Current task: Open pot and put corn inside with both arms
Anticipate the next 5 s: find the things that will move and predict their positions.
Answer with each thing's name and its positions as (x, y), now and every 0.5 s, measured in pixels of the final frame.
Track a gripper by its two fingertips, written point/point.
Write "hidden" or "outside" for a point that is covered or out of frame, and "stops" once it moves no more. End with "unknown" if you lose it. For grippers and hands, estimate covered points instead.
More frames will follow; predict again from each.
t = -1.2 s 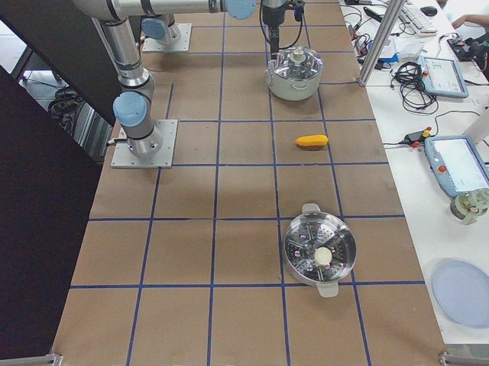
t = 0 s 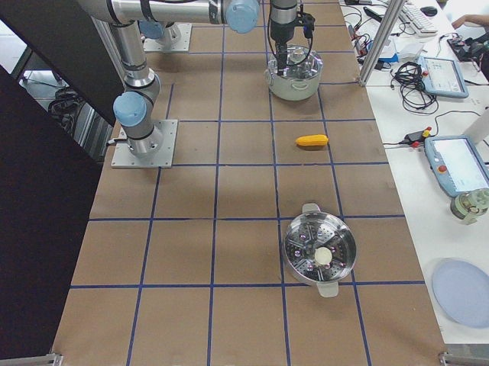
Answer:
yellow corn cob: (312, 140) (312, 140) (312, 140) (312, 140) (312, 140) (313, 120) (313, 100) (306, 90) (299, 80) (295, 74) (296, 74)
glass pot lid: (296, 62) (296, 62) (296, 62) (296, 62) (296, 62) (297, 52) (296, 42) (293, 40) (291, 37) stops
left gripper: outside outside outside (302, 53)/(301, 48) (301, 56)/(300, 52) (302, 44)/(301, 40) (302, 34)/(301, 30) (299, 32)/(298, 28) (295, 30)/(294, 27) stops
right gripper: (282, 75)/(281, 68) (297, 102)/(296, 94) (313, 129)/(311, 121) (322, 147)/(321, 139) (320, 145)/(318, 138) (321, 124)/(320, 117) (319, 104)/(319, 97) (313, 94)/(312, 88) (306, 84)/(305, 78) (300, 72)/(299, 67) (295, 58)/(295, 53)

